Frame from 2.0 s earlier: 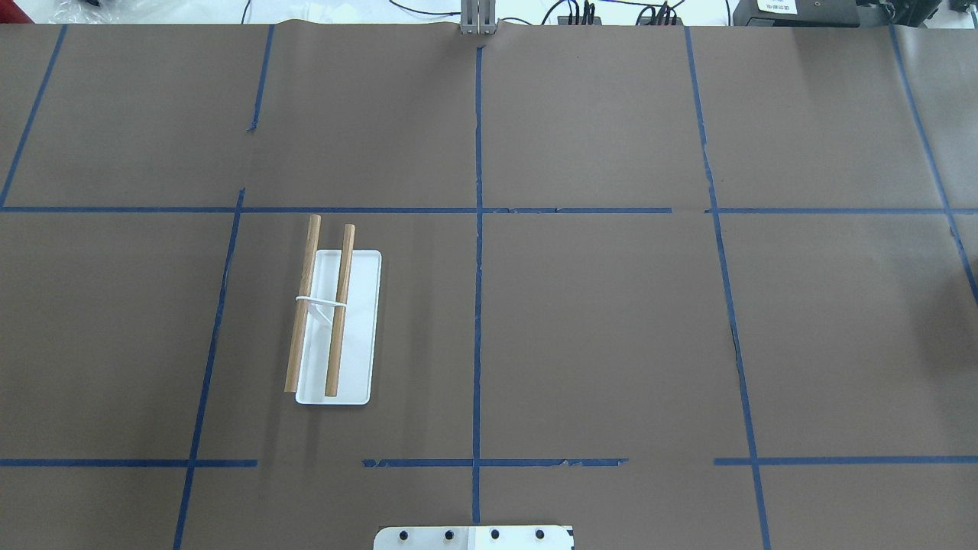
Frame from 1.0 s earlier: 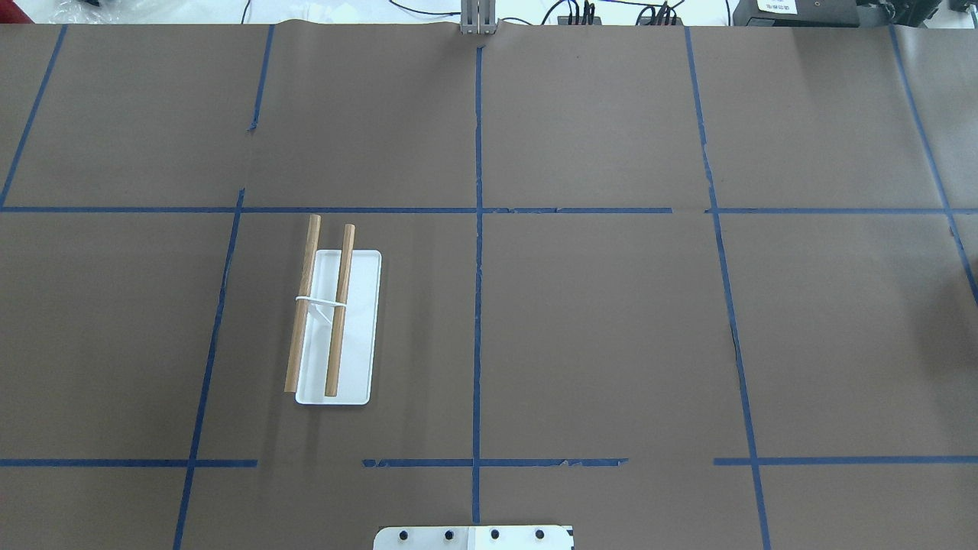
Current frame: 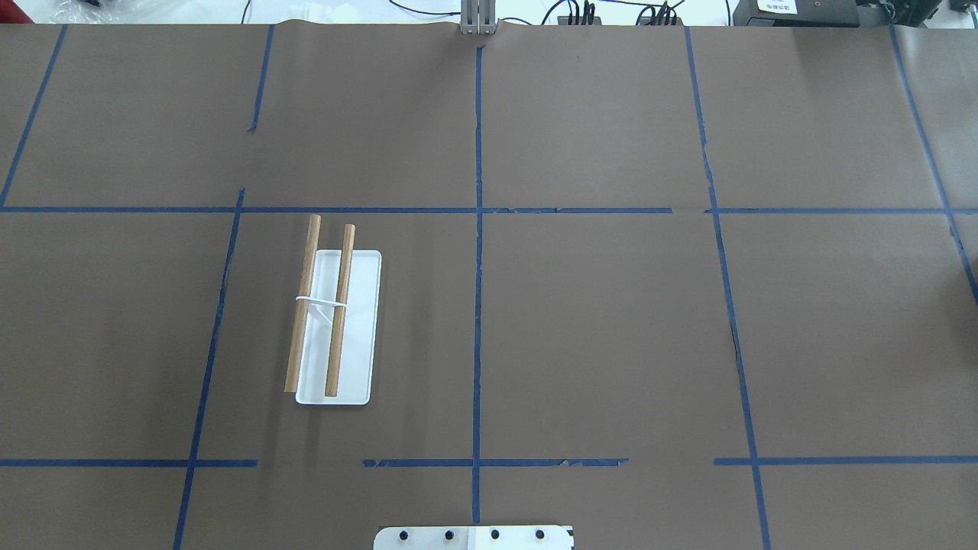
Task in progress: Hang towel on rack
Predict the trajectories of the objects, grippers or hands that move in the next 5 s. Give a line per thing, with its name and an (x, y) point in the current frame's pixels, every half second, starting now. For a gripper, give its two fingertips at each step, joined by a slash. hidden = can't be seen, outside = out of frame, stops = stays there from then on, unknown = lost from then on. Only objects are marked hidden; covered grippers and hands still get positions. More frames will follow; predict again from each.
purple towel: hidden hidden hidden (919, 173) (782, 173) (645, 174) (542, 220) (508, 233) (490, 237) (476, 240) (472, 238)
robot's left gripper: outside outside outside outside outside/(8, 106) (146, 121)/(196, 100) (311, 161)/(360, 116) (385, 195)/(429, 143) (415, 227)/(460, 174) (430, 243)/(476, 190) (439, 245)/(480, 197)
robot's right gripper: outside outside outside outside (822, 140)/(824, 138) (660, 165)/(662, 164) (574, 211)/(576, 210) (524, 234)/(527, 232) (512, 236)/(514, 234) (507, 235)/(510, 233) (501, 232)/(504, 231)

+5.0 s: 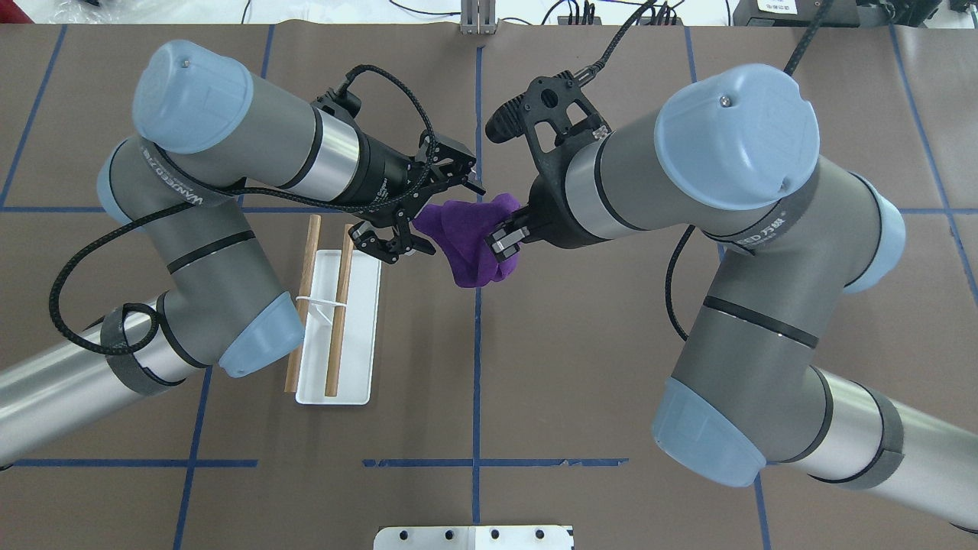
purple towel: (472, 238) (480, 242) (481, 244) (479, 250) (460, 254) (393, 258) (353, 264) (327, 258) stops
robot's left gripper: (439, 245)/(480, 197) (461, 231)/(474, 216) (462, 229)/(469, 221) (462, 226)/(465, 224) (443, 232)/(445, 229) (376, 236)/(379, 234) (304, 256)/(307, 255) (274, 267)/(277, 266) (264, 270)/(287, 259) (244, 272)/(293, 250) (227, 267)/(276, 246)
robot's right gripper: (501, 232)/(504, 231) (501, 235)/(504, 234) (502, 240)/(505, 238) (505, 244)/(509, 241) (513, 262)/(567, 235) (596, 234)/(654, 205) (674, 216)/(726, 182) (706, 208)/(756, 173) (708, 208)/(757, 172) (708, 208)/(757, 173) (726, 197)/(778, 163)

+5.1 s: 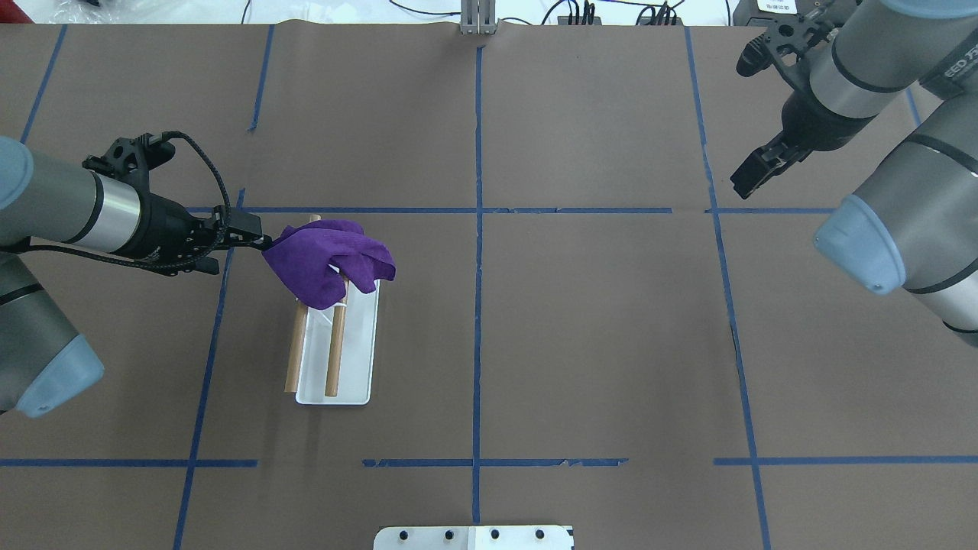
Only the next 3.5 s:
robot's left gripper: (220, 266)/(269, 246) (179, 259)/(230, 245) (78, 240)/(131, 241) outside outside outside outside outside
robot's right gripper: (742, 192)/(794, 158) (848, 165)/(898, 126) outside outside outside outside stops

